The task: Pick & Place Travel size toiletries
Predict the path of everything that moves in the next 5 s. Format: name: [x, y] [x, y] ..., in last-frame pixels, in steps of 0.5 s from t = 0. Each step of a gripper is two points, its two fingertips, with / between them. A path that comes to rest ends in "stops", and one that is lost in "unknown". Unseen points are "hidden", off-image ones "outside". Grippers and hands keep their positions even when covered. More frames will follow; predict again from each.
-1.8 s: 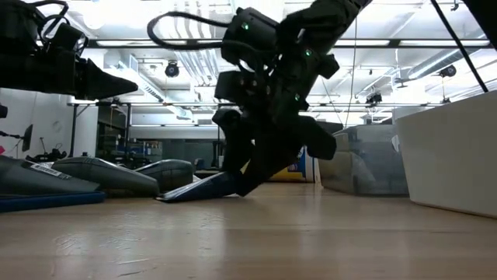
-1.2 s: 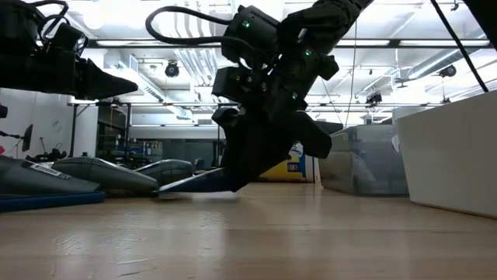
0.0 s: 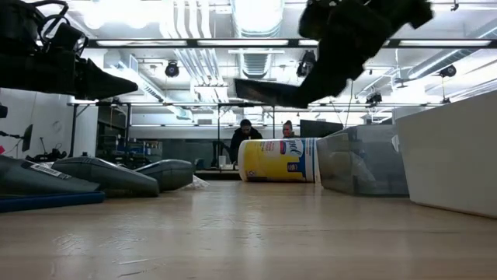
dark blue tube: [270, 93] [317, 93] [357, 100] [398, 110] hidden hidden hidden hidden hidden hidden hidden
robot's right gripper: [296, 100]/[295, 105] [329, 95]/[335, 102] [373, 98]/[380, 104] [413, 106]/[424, 109] [435, 121]/[450, 123] [439, 132]/[457, 132] [438, 131]/[453, 132] [408, 115]/[425, 118] [361, 91]/[376, 98] [322, 86]/[335, 93] [295, 87]/[302, 94]

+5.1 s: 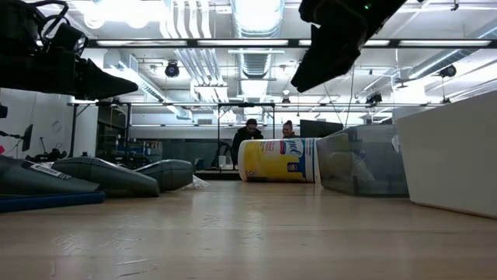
clear bag of white cotton: [179, 178] [179, 178] [179, 178] [179, 178] [179, 178] [179, 178] [182, 173] [198, 156] [209, 145] [211, 141] [214, 141]
robot's left gripper: [134, 94]/[132, 94] [134, 94]/[132, 94] [134, 93]/[132, 93] [137, 101]/[134, 97] [156, 135]/[152, 137] [170, 164]/[166, 168] [170, 174]/[168, 178] [187, 160]/[187, 160] [206, 137]/[206, 138] [208, 133]/[208, 133] [211, 125]/[211, 126]
robot's right gripper: [293, 85]/[299, 91] [295, 84]/[290, 90] [301, 88]/[296, 96] [301, 93]/[295, 97] [291, 86]/[288, 90] [290, 87]/[288, 89] [289, 87]/[288, 88] [278, 73]/[277, 76] [247, 112]/[250, 116] [220, 123]/[227, 129] [218, 130]/[225, 134]

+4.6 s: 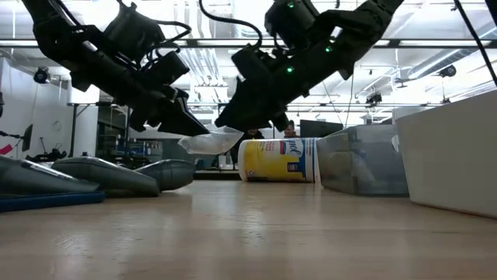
clear bag of white cotton: [211, 141] [215, 142] [229, 134] [243, 126] [270, 98] [301, 64] [325, 81] [346, 111] [368, 140] [377, 154] [380, 162]
robot's left gripper: [208, 133]/[208, 133] [211, 125]/[211, 125] [212, 124]/[212, 124] [210, 118]/[208, 119] [190, 118]/[186, 119] [184, 126]/[180, 128] stops
robot's right gripper: [216, 124]/[224, 131] [221, 133]/[226, 137] [228, 140]/[228, 140] [252, 125]/[252, 125] [277, 79]/[277, 79] [306, 51]/[306, 51] [353, 75]/[353, 75] [377, 120]/[377, 120] [385, 141]/[385, 141] [394, 148]/[394, 148] [393, 146]/[393, 148]

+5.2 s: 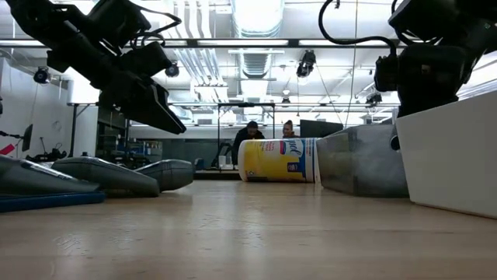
clear bag of white cotton: hidden hidden hidden hidden hidden hidden hidden hidden [206, 139] [206, 134] [206, 129]
robot's left gripper: [184, 126]/[180, 128] [178, 129]/[177, 133] [160, 145]/[163, 150] [157, 168]/[160, 176] [159, 172]/[160, 175] [167, 167]/[168, 168] [183, 157]/[183, 158] [205, 136]/[205, 136] [199, 127]/[198, 127] [203, 118]/[202, 117] [206, 114]/[205, 113]
robot's right gripper: [392, 145]/[393, 149] [376, 115]/[377, 125] [349, 88]/[350, 95] [349, 91]/[350, 96] [348, 91]/[349, 94] [334, 80]/[334, 81] [309, 95]/[311, 100] [277, 121]/[280, 122] [240, 120]/[245, 118] [230, 120]/[231, 120] [238, 129]/[238, 129]

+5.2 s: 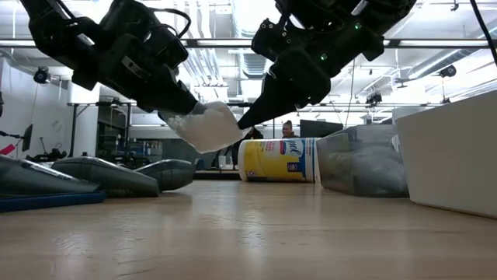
clear bag of white cotton: [206, 127] [220, 132] [259, 130] [307, 112] [346, 119] [369, 138] [370, 142] [368, 146] [365, 142] [369, 144] [375, 148]
robot's left gripper: [207, 113]/[206, 112] [210, 118]/[206, 114] [210, 119]/[205, 114] [209, 120]/[204, 116] [209, 120]/[205, 116] [209, 120]/[205, 116] [209, 120]/[205, 116] [209, 121]/[205, 116] [206, 126]/[202, 121] [190, 125]/[184, 120] [150, 121]/[147, 118]
robot's right gripper: [239, 127]/[239, 127] [247, 123]/[247, 123] [282, 112]/[282, 112] [331, 91]/[331, 91] [366, 106]/[366, 106] [390, 138]/[390, 138] [385, 137]/[386, 137] [387, 137]/[390, 141] [373, 117]/[373, 128] [377, 121]/[377, 128] [361, 106]/[361, 111]

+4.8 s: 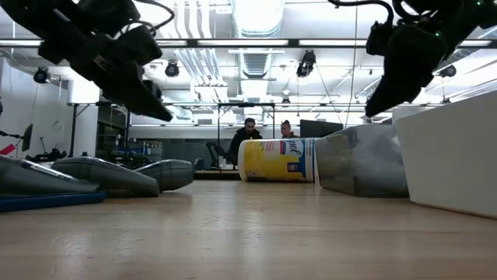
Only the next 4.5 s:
robot's left gripper: [168, 116]/[164, 112] [119, 140]/[115, 138] [115, 136]/[112, 136] [117, 126]/[109, 128] [96, 147]/[83, 151] [81, 148]/[68, 152] [78, 153]/[64, 157] [77, 164]/[61, 168] [76, 169]/[62, 173] [79, 175]/[78, 176]
robot's right gripper: [367, 112]/[367, 117] [352, 102]/[353, 106] [337, 116]/[337, 117] [331, 110]/[331, 111] stops

